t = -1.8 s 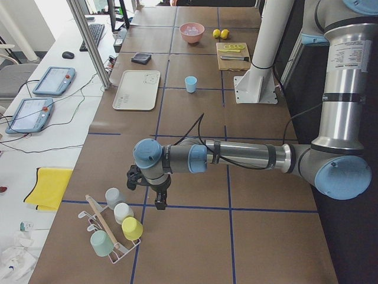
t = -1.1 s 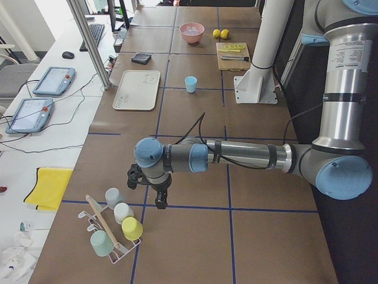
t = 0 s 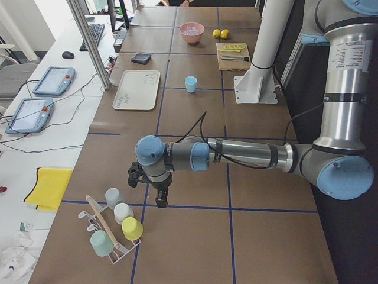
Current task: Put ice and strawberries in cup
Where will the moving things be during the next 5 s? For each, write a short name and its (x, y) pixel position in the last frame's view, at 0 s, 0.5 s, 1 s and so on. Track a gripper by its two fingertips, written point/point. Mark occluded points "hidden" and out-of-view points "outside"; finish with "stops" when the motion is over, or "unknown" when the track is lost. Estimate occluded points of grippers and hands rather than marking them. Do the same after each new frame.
robot's right gripper: outside (184, 4)/outside (184, 8)/(182, 4) (186, 14)/(184, 9) (188, 18)/(185, 14) (189, 22)/(187, 19) (190, 25)/(188, 22) (190, 27)/(188, 24) (191, 28)/(189, 25) stops

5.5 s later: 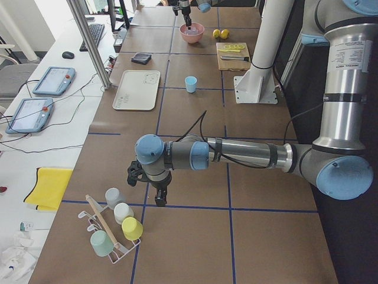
clear ice cube: (190, 30) (190, 30) (189, 27) (189, 24) (189, 20) (188, 20) (188, 32) (188, 44) (188, 61) (189, 70) (189, 76)
robot's right gripper: (191, 30)/(189, 27) (191, 30)/(189, 27) (190, 29)/(190, 28) (190, 27)/(189, 26) (190, 19)/(189, 18) (186, 16)/(185, 15) (184, 27)/(184, 26) (188, 44)/(188, 43) (190, 62)/(189, 60) (188, 72)/(188, 70) (190, 77)/(190, 75)

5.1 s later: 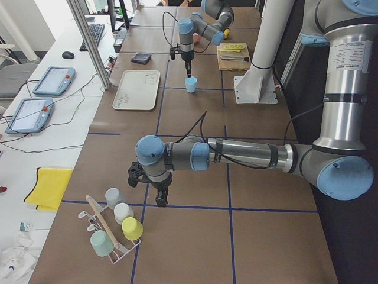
robot's right gripper: (190, 77)/(190, 75) (190, 78)/(190, 76) (190, 79)/(190, 74) (190, 78)/(189, 72) (184, 62)/(184, 54) (184, 39)/(183, 33) (191, 29)/(188, 23) (195, 25)/(191, 20) (195, 25)/(191, 20) (195, 27)/(192, 22) (197, 30)/(193, 25)

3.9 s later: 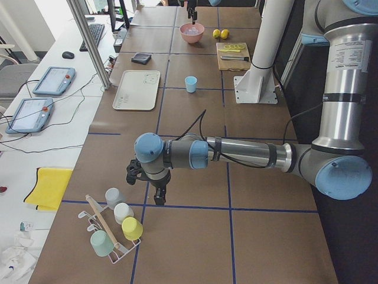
clear ice cube: (196, 30) (196, 30) (196, 30) (196, 30) (196, 30) (196, 30) (196, 30) (196, 30) (195, 30) (193, 26) (190, 23)
robot's right gripper: (195, 25)/(191, 19) (195, 27)/(191, 21) (196, 29)/(193, 24) (198, 30)/(194, 26) (198, 31)/(195, 26) (198, 31)/(195, 27) (198, 31)/(195, 28) (197, 31)/(196, 28) (197, 30)/(196, 29) (197, 28)/(196, 27) (196, 20)/(195, 19)

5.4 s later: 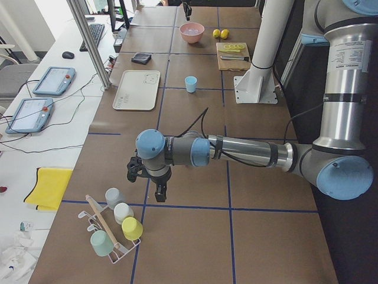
clear ice cube: (188, 20) (187, 38) (186, 57) (184, 75) (187, 77) (189, 79) (190, 80) (191, 81) hidden hidden hidden
robot's right gripper: (190, 20)/(190, 19) (184, 34)/(184, 33) (184, 56)/(184, 55) (185, 75)/(185, 73) (188, 79)/(188, 77) (190, 79)/(190, 77) (191, 80)/(191, 77) (192, 80)/(191, 75) (192, 78)/(192, 70) (187, 60)/(187, 52) (185, 36)/(184, 30)

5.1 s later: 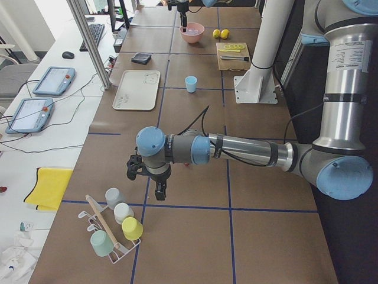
clear ice cube: (193, 33) (193, 33) (193, 33) (193, 33) (193, 33) (193, 33) (193, 33) (193, 33) (193, 33) (192, 27) (191, 21)
robot's right gripper: (185, 34)/(183, 28) (190, 27)/(187, 21) (195, 26)/(193, 21) (194, 29)/(193, 24) (193, 32)/(192, 26) (194, 33)/(192, 28) (194, 34)/(192, 29) (194, 34)/(192, 30) (194, 34)/(192, 31) (193, 31)/(192, 30) (192, 21)/(191, 20)

